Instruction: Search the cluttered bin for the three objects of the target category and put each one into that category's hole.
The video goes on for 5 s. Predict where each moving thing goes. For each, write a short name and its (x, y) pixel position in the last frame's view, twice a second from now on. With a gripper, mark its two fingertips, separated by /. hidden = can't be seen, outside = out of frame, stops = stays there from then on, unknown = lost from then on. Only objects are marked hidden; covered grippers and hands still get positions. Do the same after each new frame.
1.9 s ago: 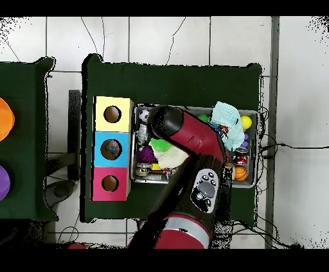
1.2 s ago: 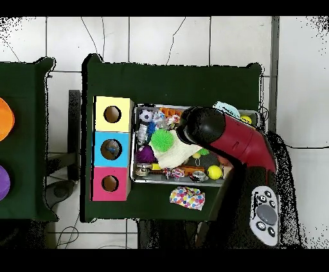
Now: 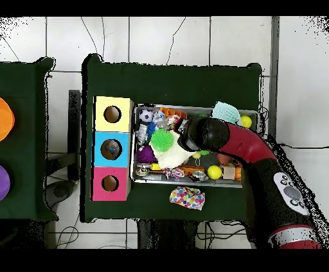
green spiky ball: (162, 140) (162, 140) (157, 139) (156, 139) (155, 139) (153, 140) (154, 140) (154, 140) hidden (155, 140) (156, 139)
gripper: (180, 129)/(188, 133) (170, 134)/(178, 137) (162, 132)/(169, 135) (162, 132)/(169, 134) (159, 132)/(167, 134) (151, 133)/(160, 135) (141, 135)/(150, 136) (139, 135)/(148, 136) (141, 133)/(150, 134) (148, 126)/(157, 128) (156, 120)/(164, 122)

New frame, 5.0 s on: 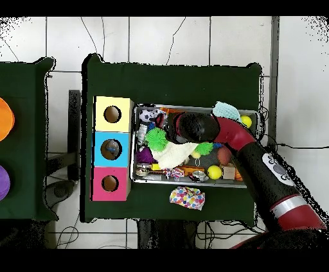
gripper: (155, 120)/(163, 122) (154, 121)/(163, 124) (154, 122)/(162, 124) (160, 119)/(169, 121) (163, 116)/(173, 118) (161, 116)/(171, 118) (163, 111)/(172, 113) (167, 105)/(177, 107) (167, 105)/(177, 107) (163, 110)/(172, 112) (160, 114)/(169, 116)

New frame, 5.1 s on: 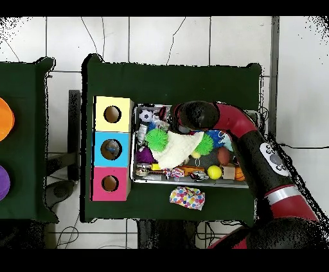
gripper: (160, 115)/(168, 117) (164, 116)/(165, 116) (164, 116)/(165, 116) (166, 114)/(167, 115) (168, 118)/(169, 118) (169, 120)/(170, 120) (167, 127)/(167, 127) (169, 130)/(169, 130) (166, 133)/(167, 133) (165, 138)/(166, 138) (157, 146)/(157, 146)

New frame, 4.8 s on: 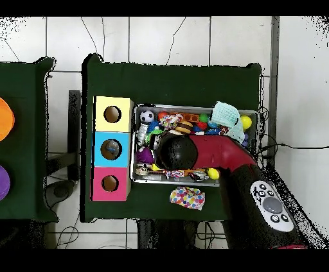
gripper: (164, 140)/(165, 140) (153, 147)/(154, 147) (131, 155)/(132, 155) (124, 158)/(124, 158) (128, 155)/(129, 156) (123, 156)/(124, 157) (115, 156)/(115, 157) (114, 152)/(115, 152) (112, 147)/(121, 152) (112, 150)/(121, 155) (115, 150)/(124, 155)

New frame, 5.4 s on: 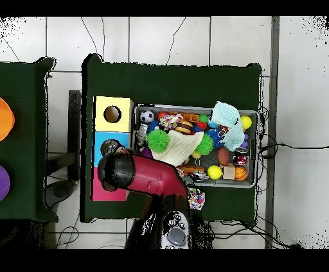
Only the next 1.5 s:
gripper: (132, 153)/(141, 159) (164, 159)/(171, 168) (191, 172)/(197, 180) (189, 180)/(197, 187)

